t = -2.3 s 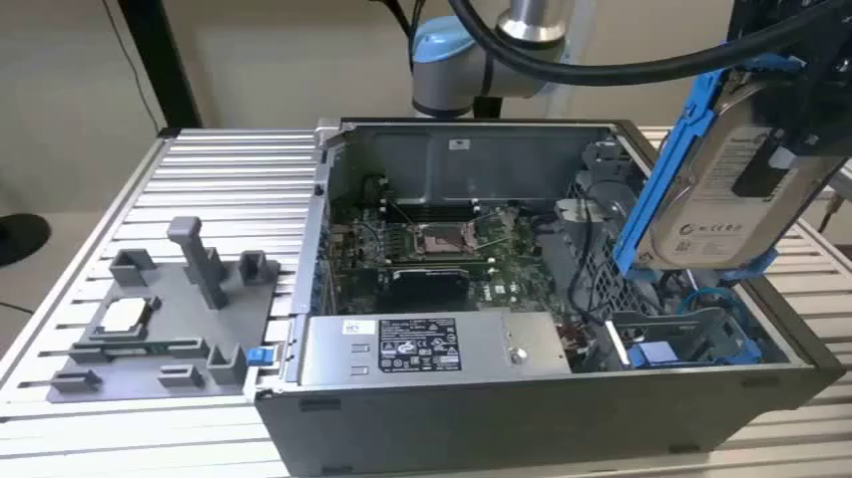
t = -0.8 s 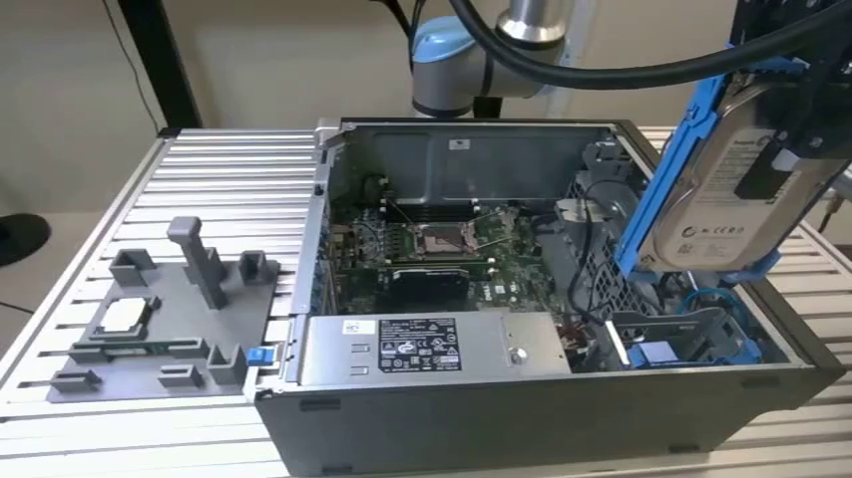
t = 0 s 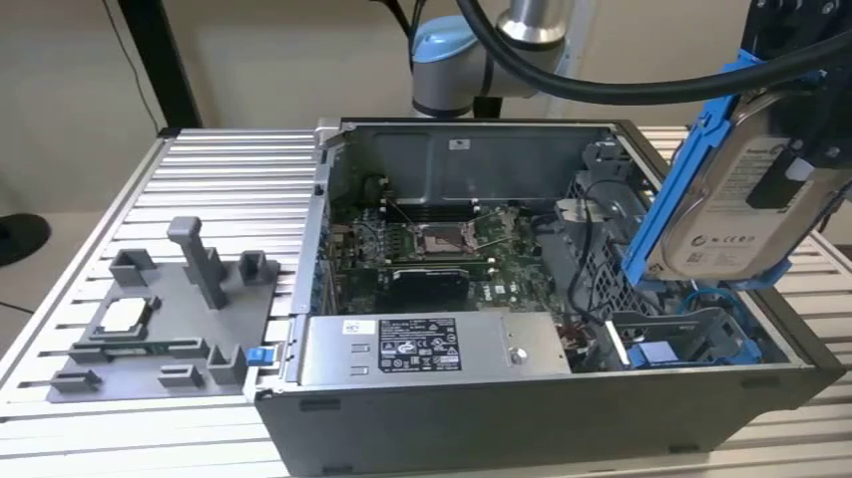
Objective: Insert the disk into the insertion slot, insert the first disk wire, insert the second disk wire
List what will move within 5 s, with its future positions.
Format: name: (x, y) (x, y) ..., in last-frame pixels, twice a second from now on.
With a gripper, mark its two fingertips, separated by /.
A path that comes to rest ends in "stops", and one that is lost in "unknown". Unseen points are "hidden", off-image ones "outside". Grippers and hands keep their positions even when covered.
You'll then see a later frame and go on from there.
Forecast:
hard disk in blue caddy: (748, 179) (751, 183) (754, 186) (756, 189) (758, 193) (761, 199) (763, 205) (765, 209) stops
gripper: (750, 192)/(750, 192) (754, 196)/(754, 196) (755, 197)/(755, 197) (758, 201)/(758, 201) (760, 206)/(760, 206) (762, 211)/(762, 211) (765, 217)/(765, 217) stops

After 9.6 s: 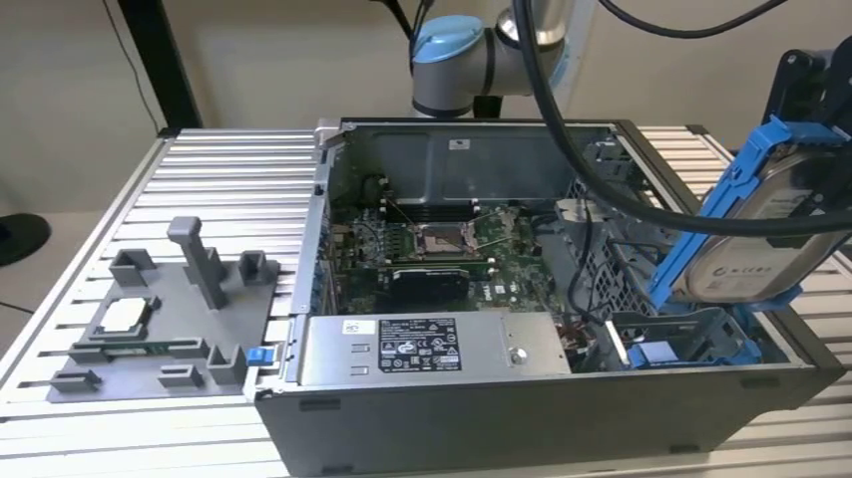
hard disk in blue caddy: (769, 219) (763, 224) (756, 231) (748, 239) (738, 247) (731, 254) (722, 264) (718, 267) (714, 270) (710, 274) (704, 280)
gripper: (768, 228)/(768, 228) (762, 232)/(762, 232) (758, 240)/(758, 240) (747, 247)/(747, 247) (737, 255)/(737, 255) (730, 264)/(730, 264) (724, 271)/(724, 271) (720, 273)/(720, 273) (716, 275)/(716, 275) (711, 278)/(711, 278) (706, 283)/(706, 283)

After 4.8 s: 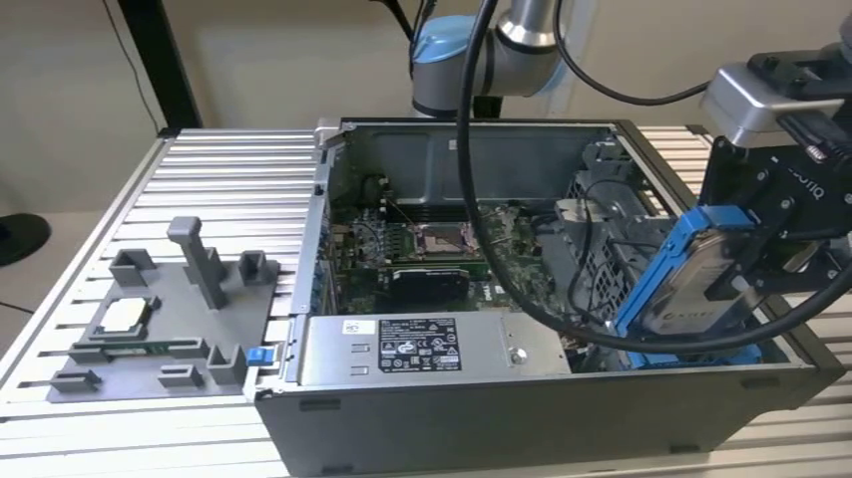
hard disk in blue caddy: (706, 278) (701, 283) (697, 287) (696, 288) (696, 288) (695, 290) (672, 328) (662, 347) stops
gripper: (708, 280)/(708, 280) (702, 287)/(702, 287) (698, 292)/(698, 292) (698, 293)/(698, 293) (698, 293)/(698, 293) (697, 293)/(697, 293) (683, 242)/(736, 330) (691, 228)/(749, 317) (700, 214)/(761, 304) (695, 209)/(755, 297) (682, 203)/(736, 285)

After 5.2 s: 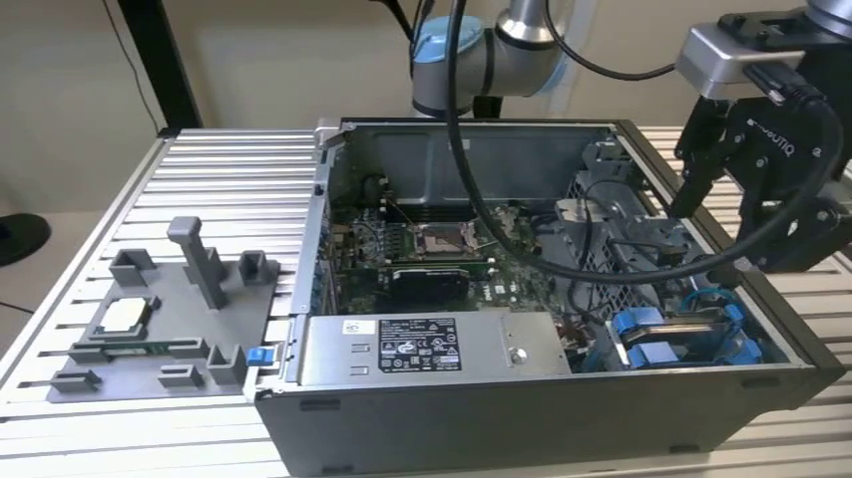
gripper: (677, 201)/(730, 282) (681, 244)/(681, 244) (673, 239)/(673, 239) (672, 241)/(672, 241) (676, 250)/(676, 250) (675, 251)/(675, 251) (659, 206)/(709, 282) (655, 209)/(705, 284) stops

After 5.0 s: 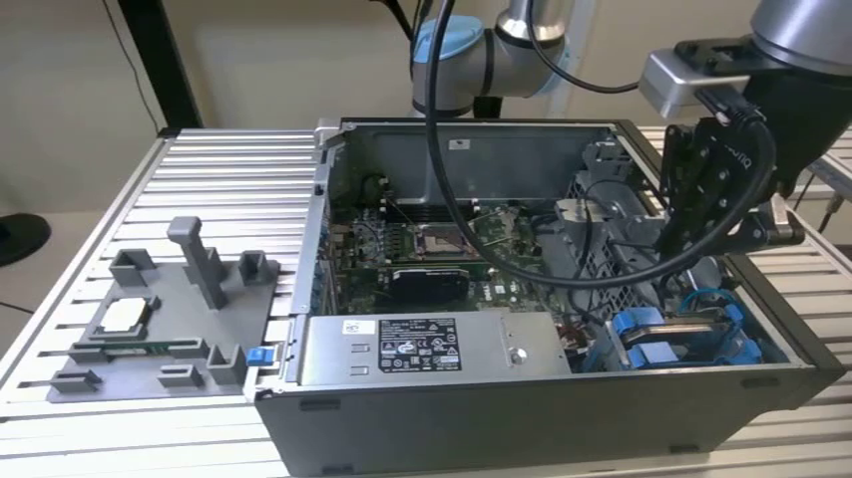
black disk wire: (639, 244) (639, 244) (639, 244) (639, 244) (639, 244) (641, 245) (644, 246) (648, 251) (653, 255) (659, 258) (667, 259)
gripper: (653, 211)/(701, 286) (654, 211)/(703, 286) (670, 256)/(670, 256) (670, 256)/(670, 256) (670, 256)/(670, 256) (670, 256)/(670, 256) (676, 260)/(676, 260) (684, 267)/(684, 267) (689, 277)/(689, 277) (699, 288)/(699, 288) (711, 298)/(711, 298)

